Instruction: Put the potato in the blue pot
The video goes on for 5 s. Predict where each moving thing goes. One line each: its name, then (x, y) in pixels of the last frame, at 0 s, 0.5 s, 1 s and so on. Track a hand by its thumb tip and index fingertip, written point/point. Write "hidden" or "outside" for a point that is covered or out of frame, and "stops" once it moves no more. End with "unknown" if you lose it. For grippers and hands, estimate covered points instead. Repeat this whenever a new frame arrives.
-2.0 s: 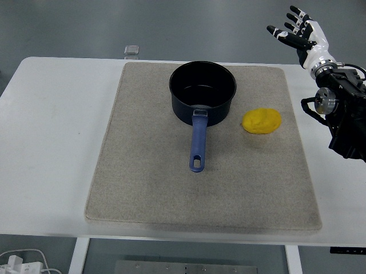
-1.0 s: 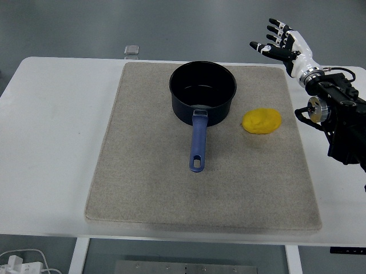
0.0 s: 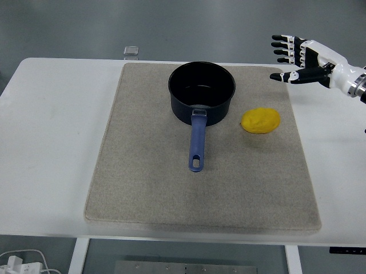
yellow potato: (261, 121) (261, 121) (261, 121) (261, 121) (261, 121) (261, 121) (261, 121) (261, 123) (263, 123) (266, 123) (274, 125)
robot hand: (271, 76)/(273, 37) (267, 106)/(263, 58) (256, 127)/(250, 80) (247, 131)/(239, 87) (252, 133)/(242, 92) (253, 137)/(244, 96) (252, 137)/(247, 97) (249, 137)/(243, 101) (249, 135)/(244, 106) (250, 133)/(247, 115) (252, 127)/(250, 118)

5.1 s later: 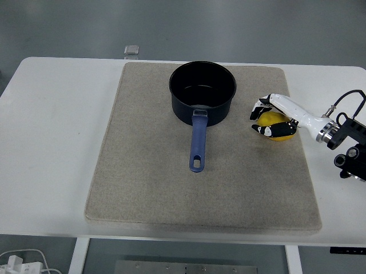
yellow potato: (276, 126) (275, 125) (279, 121) (279, 118) (279, 118) (278, 118) (278, 118) (279, 118) (281, 118) (281, 113) (275, 86)
robot hand: (252, 126)/(250, 118) (253, 125)/(251, 122) (257, 121)/(251, 109) (258, 125)/(253, 98) (263, 132)/(261, 94) (270, 134)/(267, 96) (269, 133)/(266, 100) (268, 132)/(265, 104) (268, 130)/(266, 105) (268, 125)/(266, 99) (261, 99)/(260, 72)

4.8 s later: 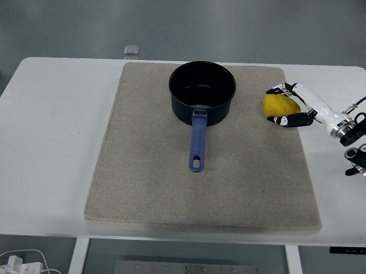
yellow potato: (281, 106) (265, 60) (203, 54) (200, 59) (208, 72) (210, 77) (209, 77) (199, 84) (213, 96) stops
robot hand: (268, 118)/(266, 92) (251, 74)/(250, 45) (191, 69)/(186, 40) (186, 72)/(183, 45) (195, 84)/(193, 58) (197, 89)/(195, 64) (196, 88)/(194, 63) (196, 88)/(194, 59) (201, 64)/(209, 27) (237, 39)/(256, 27) (276, 19)/(293, 15)

